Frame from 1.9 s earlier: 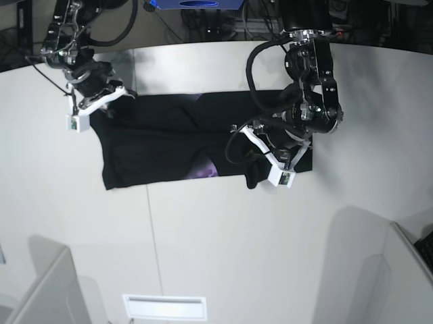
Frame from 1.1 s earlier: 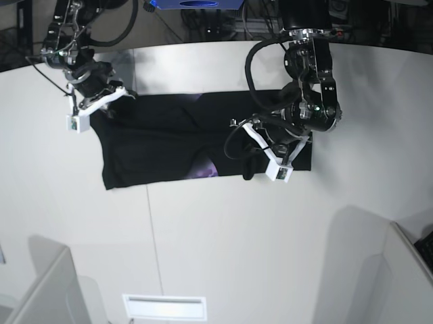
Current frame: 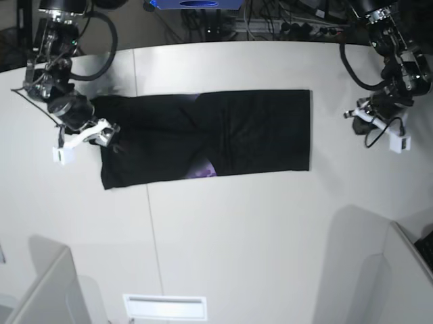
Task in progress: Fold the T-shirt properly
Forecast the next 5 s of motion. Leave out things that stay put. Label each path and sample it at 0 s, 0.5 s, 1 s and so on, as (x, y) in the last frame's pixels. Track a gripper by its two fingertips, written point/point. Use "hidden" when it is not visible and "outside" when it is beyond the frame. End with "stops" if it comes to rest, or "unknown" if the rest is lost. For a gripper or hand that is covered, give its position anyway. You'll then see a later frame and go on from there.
black T-shirt with sun print: (204, 137) (204, 137) (204, 137) (204, 136) (204, 136) (209, 136) (212, 139) (208, 146) (215, 149) (224, 149) (228, 147)
robot's left gripper: (353, 134)/(353, 134) (396, 110)/(396, 110) (368, 115)/(368, 115) (338, 124)/(338, 124) (324, 124)/(324, 124) (311, 126)/(311, 126) (298, 130)/(298, 130) (273, 140)/(273, 140) (265, 146)/(264, 146) (264, 145)/(264, 145) (301, 132)/(301, 132)
robot's right gripper: (126, 156)/(105, 148) (102, 167)/(84, 155) (129, 159)/(110, 152) (128, 152)/(121, 150) (124, 153)/(122, 152) (143, 163)/(141, 163) (161, 168)/(160, 167) (178, 172)/(176, 171) (201, 178)/(199, 178) (224, 178)/(222, 177) (229, 180)/(227, 179)

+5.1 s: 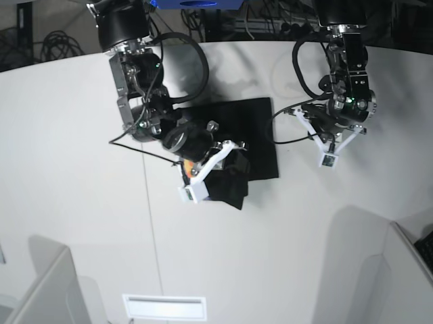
black T-shirt with sun print: (229, 146) (232, 145) (236, 144) (239, 142) (239, 141) (245, 138) (245, 138) (245, 138) (245, 138) (240, 137) (229, 135)
robot's left gripper: (308, 136)/(308, 136) (355, 112)/(355, 112) (365, 111)/(365, 111) (363, 106)/(363, 106) (369, 108)/(369, 108) (369, 109)/(369, 109) (343, 117)/(343, 117) (323, 122)/(297, 124) (298, 140)/(276, 145) (280, 142)/(266, 147) (252, 146)/(248, 147)
robot's right gripper: (241, 177)/(239, 177) (244, 171)/(242, 171) (260, 160)/(258, 160) (262, 155)/(259, 155) (288, 145)/(273, 149) (320, 127)/(306, 136) (221, 162)/(221, 162) (156, 127)/(155, 127) (157, 124)/(157, 124) (147, 124)/(147, 124) (97, 118)/(96, 118)

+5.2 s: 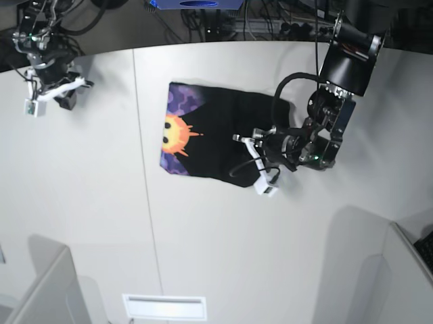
black T-shirt with sun print: (224, 134) (219, 117) (228, 120) (222, 120) (217, 119) (212, 119) (212, 123) stops
robot's left gripper: (242, 148)/(237, 147) (228, 144)/(225, 139) (224, 150)/(224, 144) (202, 146)/(203, 140) (201, 145)/(202, 139) (200, 163)/(203, 139) (237, 208)/(228, 188) (304, 114)/(304, 113) (305, 28)/(305, 28) outside outside
robot's right gripper: (69, 113)/(69, 112) (55, 91)/(54, 91) (64, 84)/(64, 84) (64, 85)/(63, 85) (66, 86)/(65, 86) (65, 88)/(65, 88) (79, 95)/(79, 95) (68, 92)/(67, 92) (73, 43)/(73, 43) outside outside

